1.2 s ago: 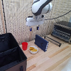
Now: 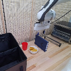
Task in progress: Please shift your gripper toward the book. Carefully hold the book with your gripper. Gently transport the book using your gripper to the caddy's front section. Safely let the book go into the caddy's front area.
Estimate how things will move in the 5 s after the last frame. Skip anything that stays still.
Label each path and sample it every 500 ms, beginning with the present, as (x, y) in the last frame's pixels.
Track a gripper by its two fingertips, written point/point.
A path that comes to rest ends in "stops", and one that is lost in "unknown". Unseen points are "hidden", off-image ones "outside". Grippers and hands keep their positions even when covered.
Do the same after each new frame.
dark blue book: (41, 43) (41, 43) (41, 43) (41, 43) (42, 41) (43, 35) (44, 29) (45, 23) (41, 23) (36, 24) (30, 28)
gripper: (44, 33)/(39, 34) (44, 37)/(39, 38) (43, 40)/(39, 41) (42, 40)/(40, 40) (42, 38)/(41, 38) (44, 32)/(43, 32) (47, 26)/(45, 26) (48, 19)/(46, 19) (44, 19)/(42, 19) (39, 20)/(38, 20) (34, 23)/(32, 23)

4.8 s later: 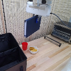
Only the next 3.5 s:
dark blue book: (33, 26) (27, 31) (21, 36) (17, 39) (12, 41) (9, 47) (7, 54) (7, 62)
gripper: (36, 22)/(34, 22) (31, 26)/(29, 25) (26, 31)/(24, 30) (21, 35)/(19, 34) (18, 34)/(17, 33) (16, 39)/(14, 38) (14, 44)/(12, 43) (15, 48)/(12, 46)

